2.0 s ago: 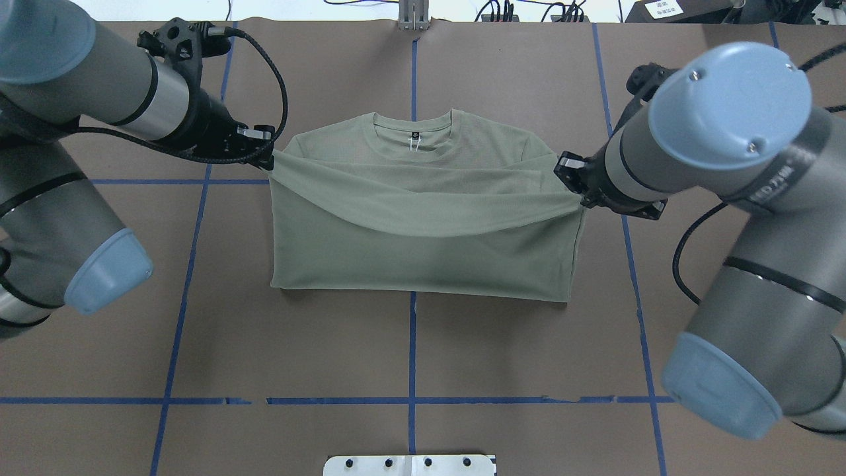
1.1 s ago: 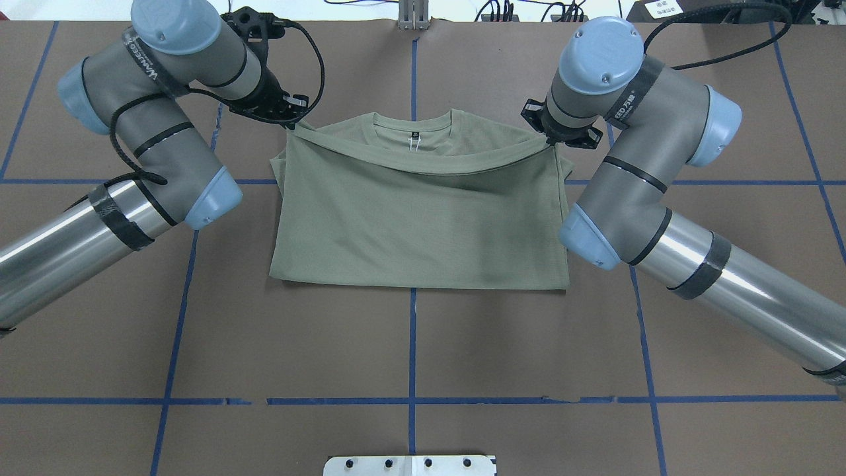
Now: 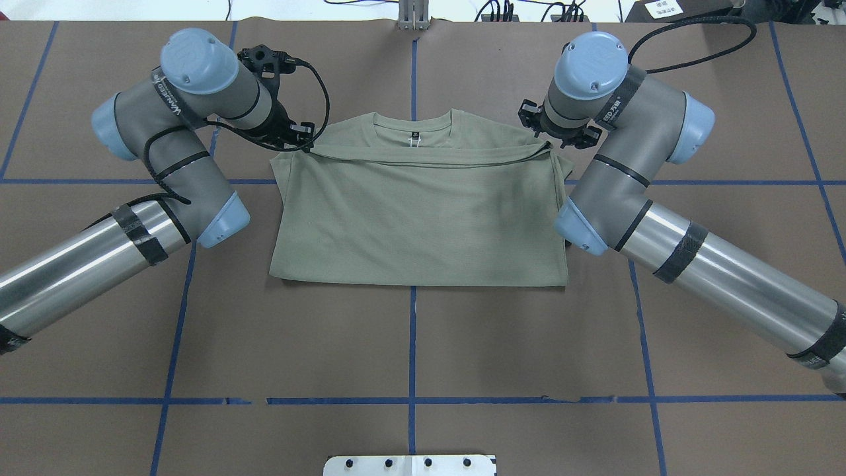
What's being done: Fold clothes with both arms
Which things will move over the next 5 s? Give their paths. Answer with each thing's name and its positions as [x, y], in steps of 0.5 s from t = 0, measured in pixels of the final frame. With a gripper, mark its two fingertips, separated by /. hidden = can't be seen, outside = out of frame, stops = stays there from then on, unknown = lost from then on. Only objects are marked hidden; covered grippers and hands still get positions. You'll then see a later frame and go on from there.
olive green shirt: [420, 204] [420, 204] [420, 204] [420, 204] [420, 204] [420, 204] [390, 198] [358, 190] [331, 181] [319, 177] [319, 177]
robot's left gripper: [287, 146]/[305, 148] [266, 179]/[309, 184] [275, 245]/[320, 248] [268, 255]/[312, 258] [279, 264]/[308, 266] [289, 264]/[290, 264] [242, 211]/[243, 211] [184, 136]/[185, 137] [177, 91]/[183, 94] [166, 92]/[198, 108] [161, 92]/[199, 111]
robot's right gripper: [540, 135]/[559, 143] [528, 127]/[572, 142] [529, 128]/[573, 143] [529, 128]/[574, 143] [530, 129]/[574, 144] [529, 128]/[574, 143] [530, 129]/[574, 144] [530, 130]/[574, 145] [520, 128]/[564, 143] [455, 118]/[499, 131] [414, 130]/[457, 141]

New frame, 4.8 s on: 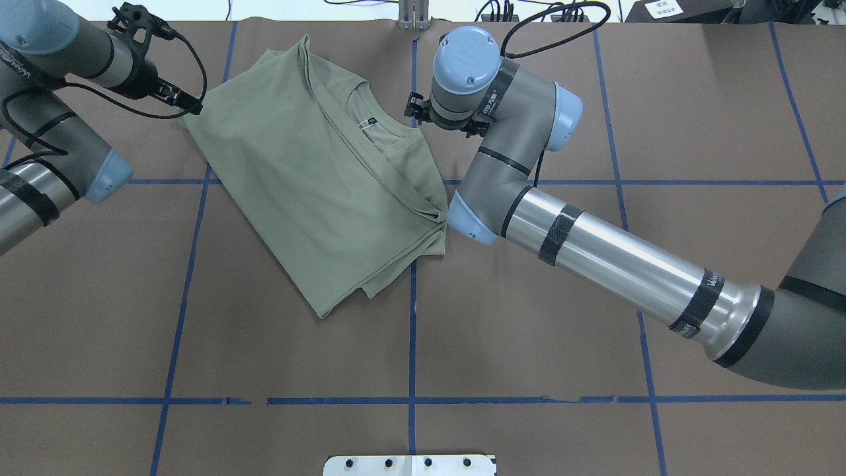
olive green shirt: [319, 177] [319, 177] [319, 177] [319, 177] [319, 177] [319, 177] [317, 178] [358, 211] [396, 241] [406, 239] [408, 238]
robot's right gripper: [424, 121]/[467, 133] [406, 140]/[449, 150] [401, 147]/[442, 154] [401, 149]/[437, 155] [408, 151]/[425, 154] [406, 147]/[409, 147] [405, 156]/[407, 156] [445, 217]/[447, 217] [487, 265]/[488, 266] [508, 240]/[510, 240] [496, 225]/[518, 230]

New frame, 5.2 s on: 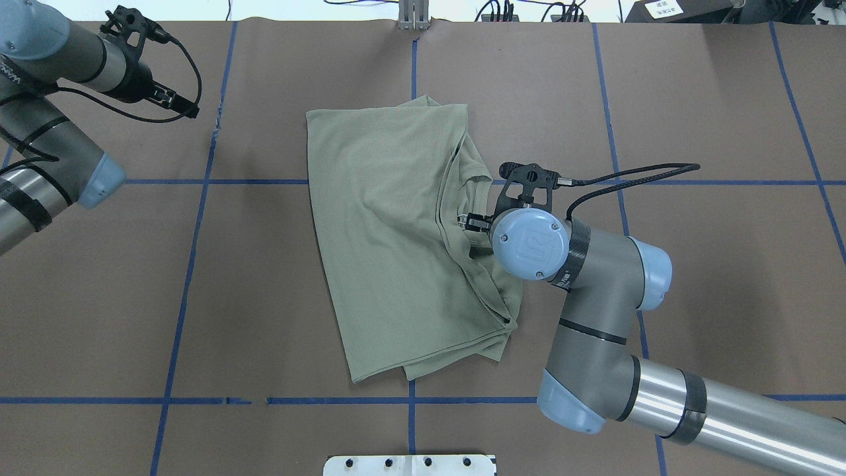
robot's left gripper: [159, 93]/[196, 113] [156, 97]/[193, 116] [155, 98]/[192, 118] [155, 99]/[193, 119] [155, 103]/[192, 122] [153, 103]/[191, 122] [154, 103]/[192, 122] [159, 101]/[196, 119] [181, 130]/[220, 135] [249, 245]/[289, 235] [320, 350]/[362, 330]
robot's right gripper: [489, 224]/[520, 231] [457, 219]/[508, 228] [433, 210]/[483, 208] [425, 185]/[472, 181] [426, 204]/[473, 198] [439, 236]/[484, 225] [497, 236]/[541, 216] [533, 218]/[578, 197] [502, 205]/[552, 197] [502, 212]/[548, 223] [508, 218]/[551, 232]

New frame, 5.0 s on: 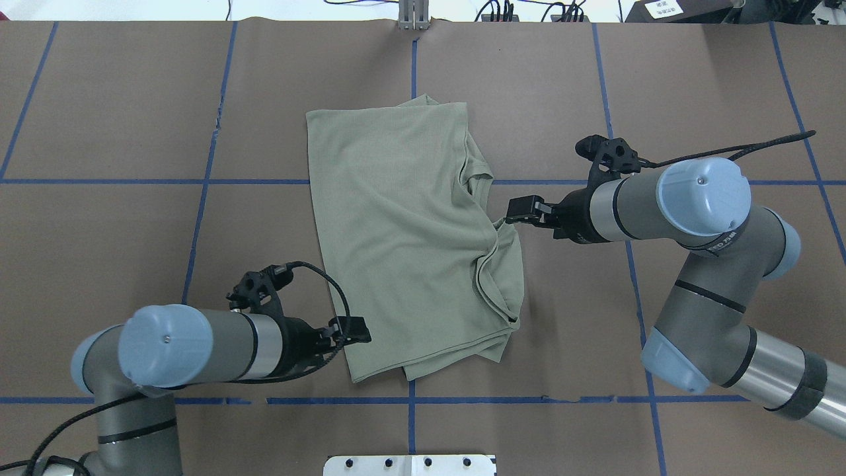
robot's left gripper: [324, 355]/[366, 335] [340, 382]/[383, 363] [345, 382]/[381, 367] [348, 377]/[382, 361] [347, 375]/[380, 359] [349, 374]/[379, 360] [351, 374]/[381, 361] [361, 370]/[374, 364] [368, 368]/[370, 367] stops
robot's right gripper: [508, 218]/[551, 232] [507, 219]/[551, 233] [507, 221]/[550, 234] [507, 222]/[550, 236] [507, 222]/[550, 236] [506, 222]/[550, 236] [507, 222]/[550, 236] [506, 223]/[550, 237] [488, 241]/[530, 262] [463, 280]/[508, 301] [475, 291]/[522, 305]

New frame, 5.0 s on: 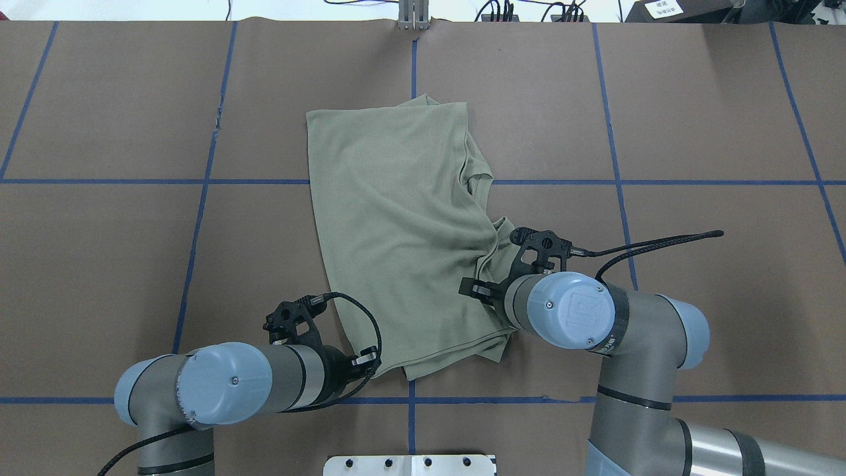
olive green shirt: [408, 238] [408, 238] [408, 238] [408, 238] [408, 238] [410, 241] [431, 272] [447, 295] [445, 266] [450, 257] [451, 249]
robot's left gripper: [369, 368]/[371, 367] [369, 369]/[371, 368] [369, 368]/[371, 368] [369, 368]/[370, 368] [369, 368]/[371, 367] [370, 368]/[372, 367] [359, 367]/[361, 367] [347, 369]/[349, 369] [354, 290]/[356, 289] [359, 252]/[361, 252] [362, 239]/[363, 239]
robot's right gripper: [475, 292]/[523, 305] [477, 300]/[525, 310] [481, 300]/[528, 310] [479, 301]/[526, 309] [494, 303]/[506, 305] [495, 301]/[499, 302] [515, 319]/[520, 320] [536, 337]/[542, 339] [520, 270]/[525, 272] [493, 223]/[497, 224] [491, 195]/[495, 196]

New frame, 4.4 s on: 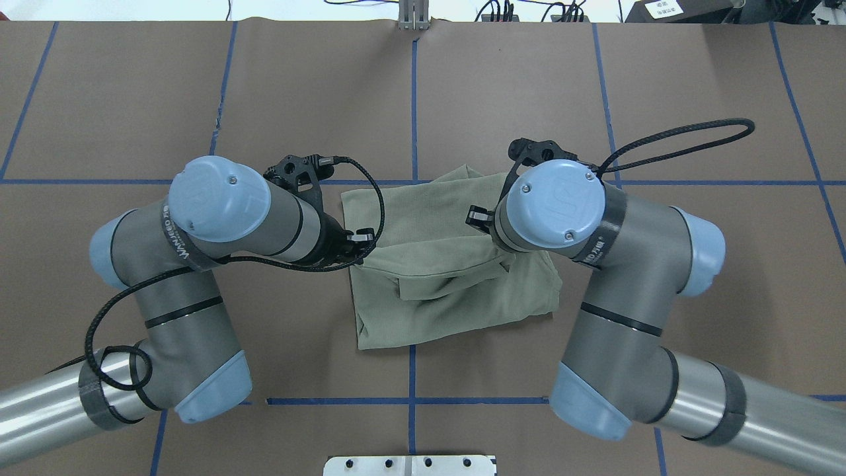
olive green shirt: [449, 259] [450, 251] [451, 242] [452, 234] stops
robot's left gripper: [357, 258]/[359, 257] [362, 243]/[364, 243] [356, 226]/[358, 225] [344, 225]/[367, 221] [325, 218]/[372, 214] [323, 215]/[369, 212] [323, 216]/[369, 212] [324, 216]/[371, 212] [323, 221]/[370, 217] [339, 236]/[387, 228] [337, 223]/[383, 216]
robot's right gripper: [499, 233]/[504, 234] [489, 202]/[493, 203] [493, 186]/[497, 187] [473, 170]/[493, 176] [444, 178]/[493, 190] [446, 255]/[496, 254] [446, 245]/[493, 239] [452, 182]/[497, 178] [478, 120]/[523, 115] [496, 82]/[543, 75] [501, 82]/[548, 75]

